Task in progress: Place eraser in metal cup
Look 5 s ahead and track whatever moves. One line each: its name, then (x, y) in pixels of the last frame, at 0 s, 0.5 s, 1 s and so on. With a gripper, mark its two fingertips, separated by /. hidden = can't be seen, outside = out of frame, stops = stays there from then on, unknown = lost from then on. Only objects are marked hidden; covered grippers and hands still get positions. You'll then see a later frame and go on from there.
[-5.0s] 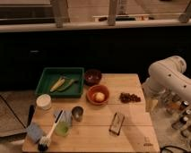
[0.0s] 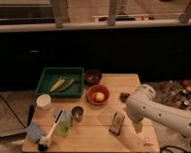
robot's right gripper: (138, 132)/(125, 112) (136, 134)/(122, 114) (135, 134)/(121, 116) (134, 135)/(119, 117) (134, 134)/(118, 118) (133, 133)/(116, 118) (133, 133)/(116, 118) (132, 132)/(115, 118) (132, 131)/(115, 118) (132, 130)/(114, 117) (131, 129)/(114, 116)

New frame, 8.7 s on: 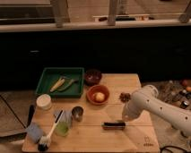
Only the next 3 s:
robot's right gripper: (126, 121)/(124, 120) (126, 121)/(123, 120) (129, 123)/(119, 116) (131, 126)/(112, 111) (128, 130)/(110, 114) (126, 134)/(111, 116) (124, 136)/(113, 116)

